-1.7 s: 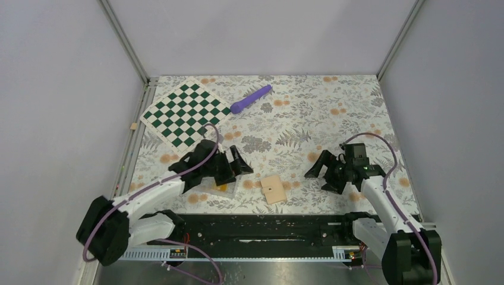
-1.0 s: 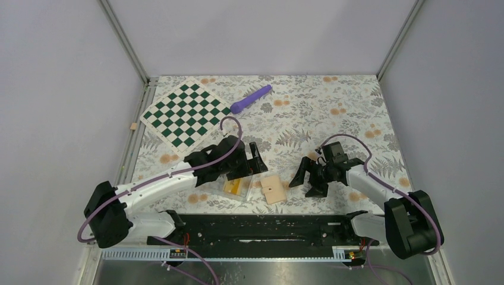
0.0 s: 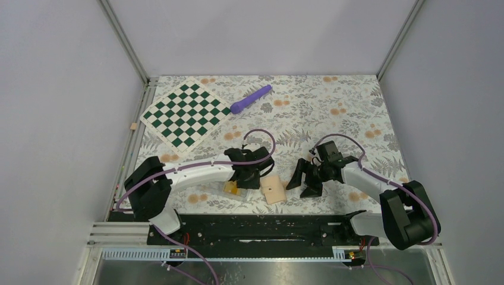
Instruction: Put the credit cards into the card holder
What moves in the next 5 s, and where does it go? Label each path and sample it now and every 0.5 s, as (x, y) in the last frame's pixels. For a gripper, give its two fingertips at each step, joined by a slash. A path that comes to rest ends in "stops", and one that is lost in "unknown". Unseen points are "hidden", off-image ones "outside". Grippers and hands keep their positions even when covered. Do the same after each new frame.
tan card holder with blue sleeves: (273, 190) (273, 190) (273, 190) (273, 190) (273, 189) (273, 184) (284, 184) (289, 186) (291, 187) (290, 189) (289, 191)
clear box with orange cards: (226, 187) (217, 182) (210, 180) stops
robot's left gripper: (247, 186)/(254, 187) (237, 180)/(239, 180) (224, 174)/(239, 175) (252, 181)/(267, 181) (262, 190)/(272, 187) (262, 189)/(273, 185) (261, 173)/(278, 171) (271, 181)/(288, 183) (274, 185)/(289, 188) (277, 186)/(287, 187) (258, 189)/(266, 189)
robot's right gripper: (287, 188)/(300, 195) (282, 188)/(295, 194) (279, 190)/(292, 194) (278, 190)/(289, 194) (273, 189)/(282, 193) (277, 191)/(277, 191) (288, 185)/(288, 185) (293, 191)/(293, 191) (293, 192)/(293, 192) (293, 193)/(293, 193) (293, 196)/(293, 196)

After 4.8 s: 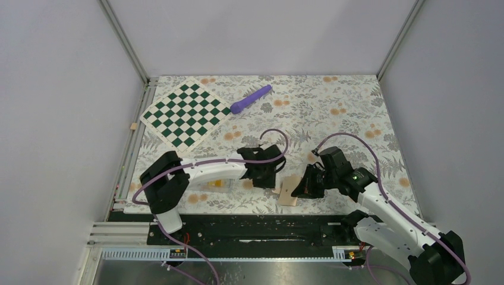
tan card holder with blue sleeves: (289, 191) (290, 192) (289, 193) (289, 194) (278, 183) (266, 173) (266, 184) (267, 198) (267, 207) (268, 206) (268, 200)
robot's left gripper: (266, 187)/(272, 187) (260, 182)/(276, 181) (270, 187)/(280, 186) (276, 194)/(281, 193) (273, 190)/(273, 190) (259, 165)/(260, 165) (260, 182)/(260, 183) (267, 195)/(267, 196) (262, 195)/(262, 196) (259, 191)/(259, 192) (260, 185)/(260, 186)
robot's right gripper: (293, 195)/(293, 195) (293, 197)/(293, 197) (293, 197)/(293, 197) (292, 198)/(292, 198) (290, 196)/(295, 198) (292, 176)/(308, 171) (285, 178)/(294, 163) (279, 182)/(282, 164) (268, 197)/(266, 180) (272, 207)/(269, 193) (269, 208)/(267, 199)

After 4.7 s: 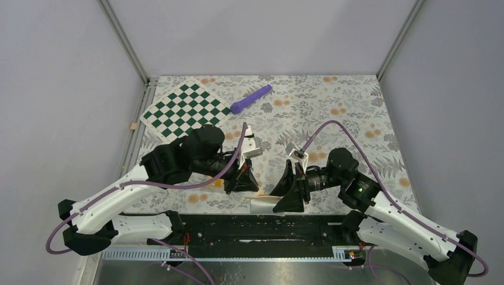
tan card holder with blue sleeves: (266, 204) (271, 196) (275, 189) stops
robot's left gripper: (259, 187)/(259, 188) (260, 182)/(262, 186) (238, 160)/(257, 173) (230, 187)/(249, 188) (244, 192)/(260, 192) (248, 194)/(261, 195) (248, 192)/(261, 195) (244, 193)/(259, 198) (242, 194)/(258, 201) (243, 192)/(259, 200) (245, 188)/(259, 191)
robot's right gripper: (272, 209)/(269, 196) (267, 201)/(267, 201) (277, 184)/(277, 184) stops

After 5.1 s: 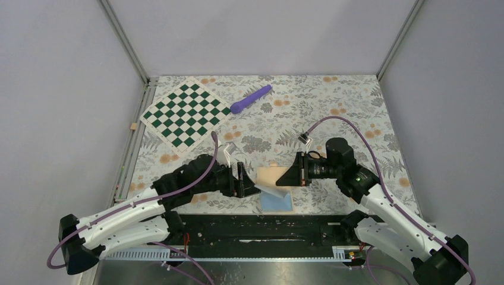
tan card holder with blue sleeves: (275, 189) (272, 185) (269, 183) (265, 187) (263, 190) (264, 196) (269, 200) (273, 203) (279, 183) (290, 182) (299, 189)
robot's left gripper: (247, 187)/(260, 189) (257, 181)/(267, 183) (260, 180)/(263, 180) (265, 181)/(265, 181) (259, 184)/(259, 184) (263, 189)/(264, 189) (270, 197)/(270, 197) (258, 184)/(267, 189) (240, 173)/(255, 177) stops
robot's right gripper: (276, 183)/(276, 183) (274, 180)/(274, 180) (271, 175)/(271, 175) (271, 176)/(271, 176) (280, 174)/(291, 168) (276, 191)/(287, 181) (273, 193)/(278, 187) (275, 196)/(275, 196) (281, 175)/(281, 175) (294, 177)/(294, 177) (298, 188)/(311, 198)

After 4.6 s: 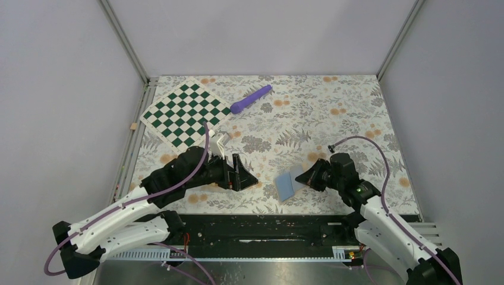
tan card holder with blue sleeves: (292, 182) (300, 190) (308, 199) (310, 200) (311, 199) (306, 198) (297, 196) (292, 193) stops
robot's left gripper: (243, 176)/(257, 180) (243, 176)/(258, 180) (238, 182)/(255, 184) (253, 190)/(269, 189) (277, 201)/(289, 197) (280, 195)/(291, 191) (273, 192)/(282, 189) (270, 197)/(275, 195) (258, 185)/(269, 182) (265, 184)/(271, 183) (266, 195)/(267, 195)
robot's right gripper: (297, 179)/(297, 179) (300, 189)/(314, 199) (312, 183)/(332, 191) (303, 188)/(321, 195) (299, 194)/(313, 203) (294, 193)/(306, 201) (284, 190)/(295, 197) (271, 190)/(284, 193) (284, 189)/(299, 192) (294, 191)/(306, 195) (295, 189)/(299, 190)

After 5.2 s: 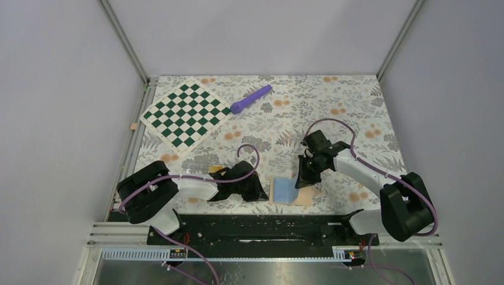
clear box with orange cards: (208, 178) (208, 178) (208, 178) (208, 178) (208, 178) (208, 178) (209, 178) (212, 179) (218, 179) (223, 180) (224, 180)
robot's left gripper: (267, 198)/(268, 198) (268, 198)/(269, 198) (267, 182)/(272, 181) (221, 169)/(232, 165) (197, 179)/(213, 173) (204, 180)/(218, 174) (212, 181)/(225, 176) (227, 179)/(239, 174) (226, 183)/(242, 176) (230, 182)/(246, 176) (230, 180)/(248, 175)
robot's right gripper: (296, 187)/(296, 187) (303, 192)/(309, 192) (305, 193)/(323, 193) (294, 177)/(314, 176) (258, 175)/(277, 174) (245, 171)/(262, 174) (240, 172)/(256, 177) (240, 175)/(256, 181) (243, 178)/(258, 184) (251, 174)/(265, 180) (253, 176)/(267, 181)

